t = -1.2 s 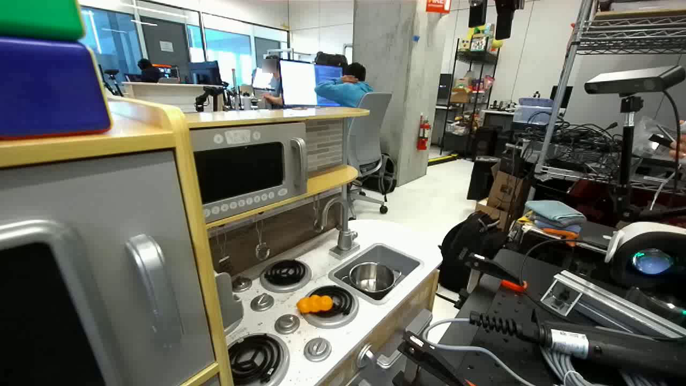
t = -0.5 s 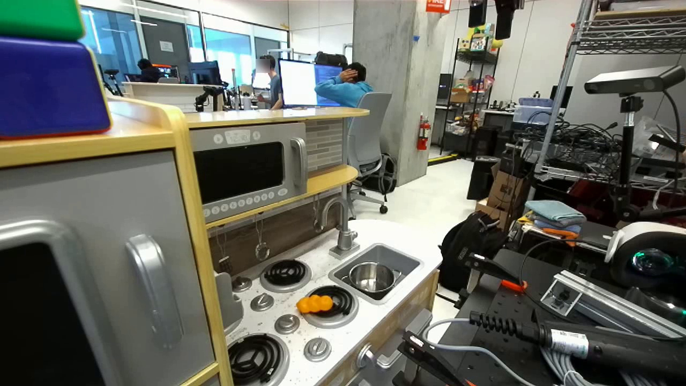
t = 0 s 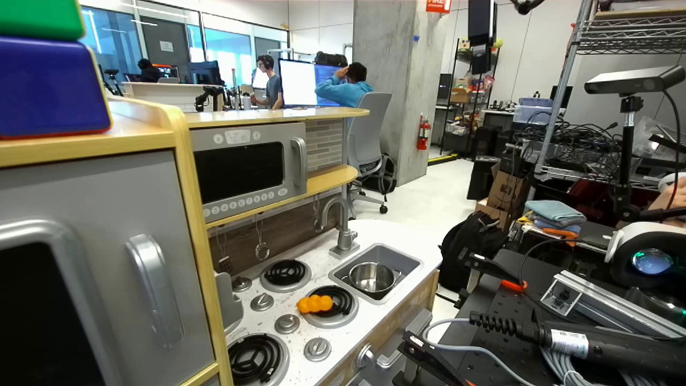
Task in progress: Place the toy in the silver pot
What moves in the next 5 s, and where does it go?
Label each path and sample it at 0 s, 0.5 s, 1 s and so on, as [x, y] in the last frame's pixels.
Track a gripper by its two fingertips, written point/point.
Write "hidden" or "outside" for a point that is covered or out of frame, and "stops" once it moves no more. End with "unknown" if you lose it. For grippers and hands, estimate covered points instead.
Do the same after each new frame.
gripper: [485, 71]/[481, 74] [459, 103]/[463, 111] [451, 154]/[455, 169] [410, 222]/[403, 247] [409, 225]/[410, 252] [409, 217]/[426, 240] [401, 222]/[417, 247] [365, 255]/[374, 285] [332, 266]/[331, 296] [325, 269]/[322, 298] [317, 274]/[311, 305]

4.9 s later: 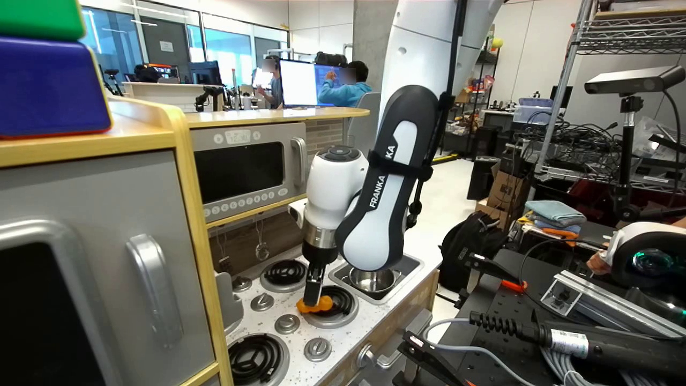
orange toy: [315, 305] [315, 304] [317, 299] [330, 271] [359, 268] [385, 266] [374, 268] [373, 277] [372, 281] stops
gripper: [317, 271]/[310, 302] [318, 287]/[310, 315] [312, 297]/[307, 310] [327, 266]/[323, 273] [392, 258]/[388, 262] [382, 268]/[376, 271] [372, 268]/[365, 271] [372, 278]/[366, 281] [376, 281]/[365, 287] [375, 268]/[353, 279] [372, 241]/[351, 249]

